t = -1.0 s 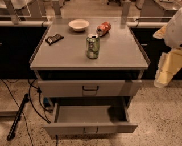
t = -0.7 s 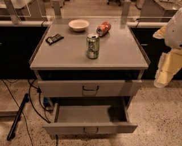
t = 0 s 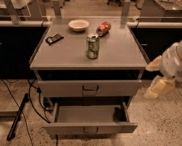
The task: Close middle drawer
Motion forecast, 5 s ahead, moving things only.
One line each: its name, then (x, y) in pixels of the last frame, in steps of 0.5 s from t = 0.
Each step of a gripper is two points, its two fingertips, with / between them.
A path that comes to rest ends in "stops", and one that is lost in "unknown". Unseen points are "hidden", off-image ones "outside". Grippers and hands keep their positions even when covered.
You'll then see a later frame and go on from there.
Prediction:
robot gripper: (147, 68)/(147, 96) (138, 110)/(139, 116) (136, 122)/(137, 125) (135, 127)/(137, 131) (134, 135)/(135, 139) (132, 139)/(133, 143) (128, 138)/(129, 141) (124, 134)/(125, 138) (121, 132)/(122, 136) (118, 131)/(119, 134) (115, 129)/(116, 133)

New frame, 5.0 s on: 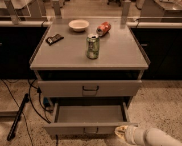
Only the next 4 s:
gray drawer with dark handle: (90, 117) (90, 116) (90, 115) (90, 112) (90, 109) (90, 106) (90, 103) (90, 101) (90, 101)
robot gripper: (115, 129)/(116, 133) (114, 128)/(114, 131) (112, 125)/(113, 128) (111, 122)/(111, 125) (109, 118)/(109, 121) (107, 114)/(107, 117) (106, 111)/(107, 113) (106, 108)/(106, 111) (106, 107)/(106, 110)

